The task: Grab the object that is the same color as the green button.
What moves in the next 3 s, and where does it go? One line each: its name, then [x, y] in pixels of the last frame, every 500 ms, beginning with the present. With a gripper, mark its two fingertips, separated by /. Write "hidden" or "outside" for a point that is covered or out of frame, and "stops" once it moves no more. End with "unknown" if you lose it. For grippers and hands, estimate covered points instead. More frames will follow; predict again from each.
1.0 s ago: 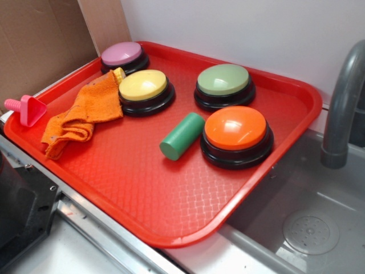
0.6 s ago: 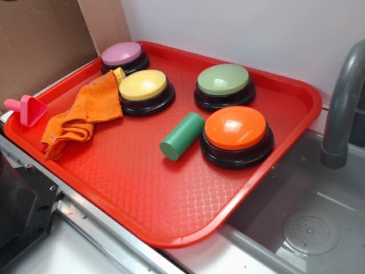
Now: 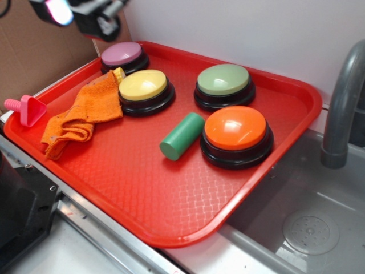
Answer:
green cylinder: [182, 136] [182, 136] [180, 135] [173, 132] [166, 132] [140, 99] [95, 16]
orange button with black base: [237, 137] [237, 137] [238, 136] [242, 133] stops
robot's right gripper: [72, 25]/[109, 35] [126, 85]/[163, 97] [151, 124]/[188, 139] [157, 141]/[194, 152] [154, 142]/[184, 148] [131, 116]/[159, 123] [88, 27]/[112, 38]

